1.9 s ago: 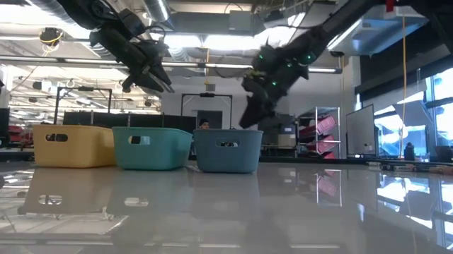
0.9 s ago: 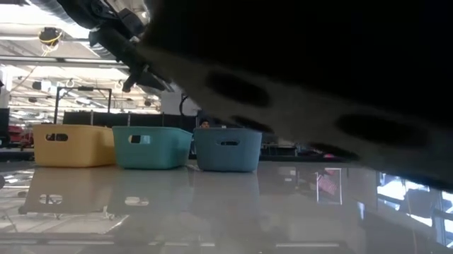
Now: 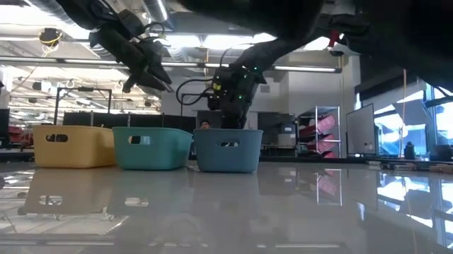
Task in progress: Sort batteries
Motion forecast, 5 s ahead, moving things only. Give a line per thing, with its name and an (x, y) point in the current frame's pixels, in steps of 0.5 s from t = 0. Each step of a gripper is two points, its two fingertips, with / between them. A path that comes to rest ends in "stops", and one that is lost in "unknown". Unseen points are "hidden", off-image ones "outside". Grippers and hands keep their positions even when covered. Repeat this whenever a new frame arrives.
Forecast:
robot's right gripper: (221, 144)/(222, 145) (228, 156)/(228, 156) (230, 141)/(231, 142) (240, 147)/(244, 149) (232, 162)/(238, 161) (229, 162)/(236, 163) (230, 162)/(236, 162) (225, 162)/(231, 161) (225, 162)/(229, 161) (217, 160)/(222, 159) (216, 158)/(218, 158)

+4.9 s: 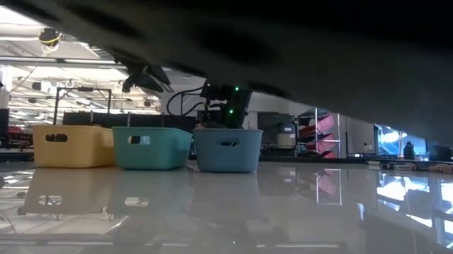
robot's right gripper: (219, 160)/(222, 159) (214, 146)/(216, 146) (223, 149)/(227, 150) (220, 149)/(226, 151) (228, 123)/(236, 127) (219, 147)/(229, 150) (217, 148)/(227, 150) (221, 154)/(231, 155) (218, 146)/(222, 146) (234, 153)/(234, 153) (232, 153)/(232, 153)

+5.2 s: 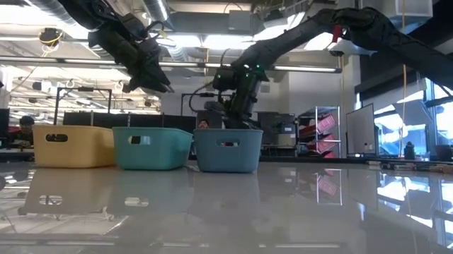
robot's left gripper: (165, 92)/(169, 86) (197, 118)/(197, 114) (218, 152)/(215, 153) (225, 161)/(220, 162) (216, 163)/(215, 163) (216, 153)/(216, 153) (164, 105)/(164, 105) (157, 130)/(157, 128) (137, 133)/(137, 127) (94, 109)/(94, 107) (55, 131)/(50, 129)
robot's right gripper: (227, 146)/(227, 146) (258, 98)/(258, 98) (296, 64)/(296, 64) (305, 80)/(305, 80) (300, 79)/(300, 79) (300, 64)/(300, 64) (303, 65)/(303, 65) (294, 60)/(294, 60) (295, 61)/(295, 61) (288, 56)/(288, 56) (292, 59)/(292, 59)

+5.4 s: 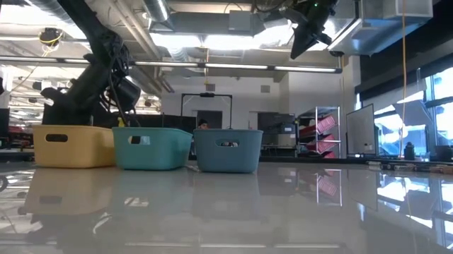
robot's left gripper: (47, 141)/(41, 139) (50, 143)/(43, 141) (74, 150)/(69, 150) (63, 154)/(56, 154) (53, 153)/(34, 152) (43, 156)/(20, 155) (42, 159)/(19, 160) (49, 153)/(37, 154) (71, 139)/(63, 141) (105, 112)/(102, 105) (97, 110)/(88, 99)

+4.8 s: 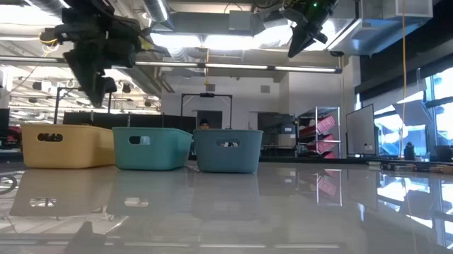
robot's left gripper: (95, 107)/(89, 96) (106, 114)/(97, 103) (96, 117)/(98, 116) (96, 123)/(110, 124) (121, 135)/(132, 135) (163, 130)/(170, 127) (179, 137)/(187, 135) (111, 140)/(123, 142) (111, 143)/(120, 145) (106, 149)/(105, 153) (105, 157)/(104, 159)
robot's right gripper: (289, 57)/(289, 57) (289, 57)/(289, 57) (290, 57)/(290, 57) (292, 59)/(292, 59) (296, 62)/(296, 62) (281, 87)/(281, 87) (267, 107)/(267, 107) (263, 112)/(263, 112) stops

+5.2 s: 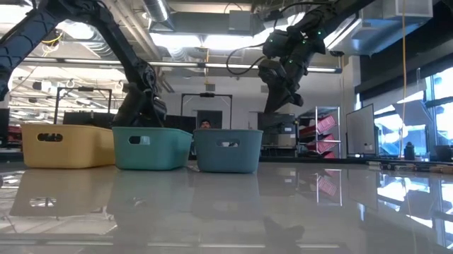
copper-tipped battery: hidden hidden hidden hidden hidden hidden hidden hidden (170, 112) (205, 105) (215, 109)
robot's left gripper: (107, 157)/(106, 159) (108, 157)/(108, 158) (105, 139)/(104, 139) (50, 148)/(44, 147) (34, 161)/(23, 161) (33, 162)/(31, 163) (57, 158)/(55, 159) (97, 136)/(97, 137) (178, 105)/(179, 102) (210, 106)/(210, 103) (218, 114)/(218, 110)
robot's right gripper: (266, 113)/(266, 113) (266, 113)/(266, 113) (266, 113)/(266, 113) (267, 115)/(268, 115) (267, 114)/(267, 115) (267, 114)/(267, 115) (267, 115)/(267, 115) (268, 115)/(268, 115) (273, 118)/(273, 118) (276, 111)/(277, 111) (279, 110)/(279, 110)

